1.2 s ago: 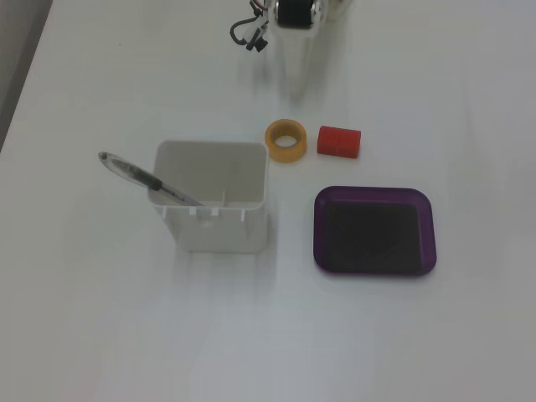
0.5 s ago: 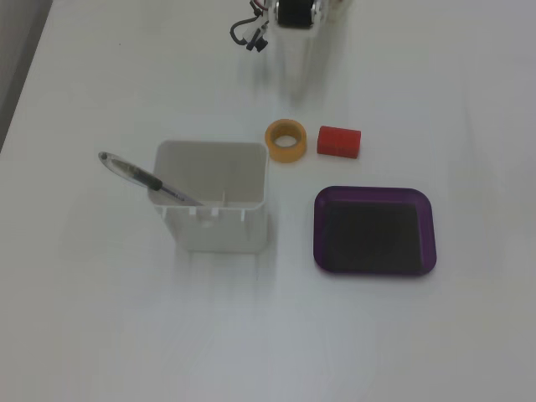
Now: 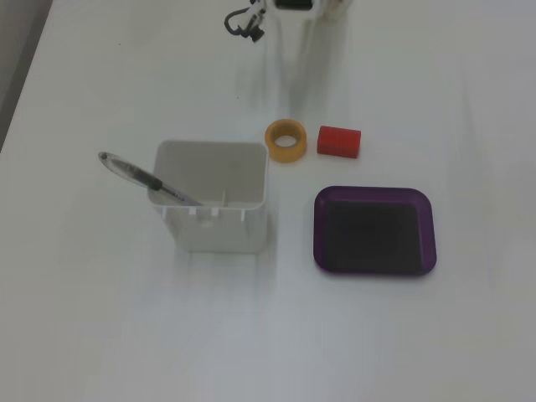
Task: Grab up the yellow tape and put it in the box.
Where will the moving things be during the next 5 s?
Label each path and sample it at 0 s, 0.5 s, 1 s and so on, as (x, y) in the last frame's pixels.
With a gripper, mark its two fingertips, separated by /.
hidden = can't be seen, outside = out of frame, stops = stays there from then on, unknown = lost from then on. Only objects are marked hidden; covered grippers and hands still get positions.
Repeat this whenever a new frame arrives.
yellow tape roll: (286, 141) (286, 141) (286, 141) (287, 136) (288, 129) (290, 121) (339, 115) (397, 123) (379, 201) (351, 231) (351, 231)
gripper: (291, 69)/(290, 69) (293, 92)/(288, 106) (309, 107)/(307, 122) (293, 108)/(288, 124) (293, 108)/(288, 124) (294, 110)/(294, 110) (372, 59)/(372, 59) (399, 121)/(399, 121) (378, 192)/(378, 192) (357, 210)/(358, 214) (357, 173)/(360, 189)

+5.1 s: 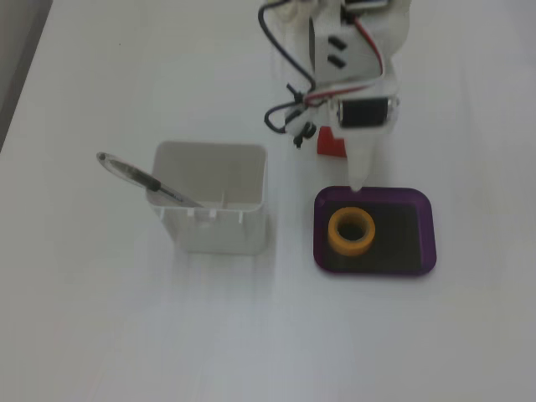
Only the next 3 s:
gripper: (364, 160)/(367, 176) (334, 61)/(336, 71) (320, 75)/(320, 78) (318, 88)/(318, 89) stops

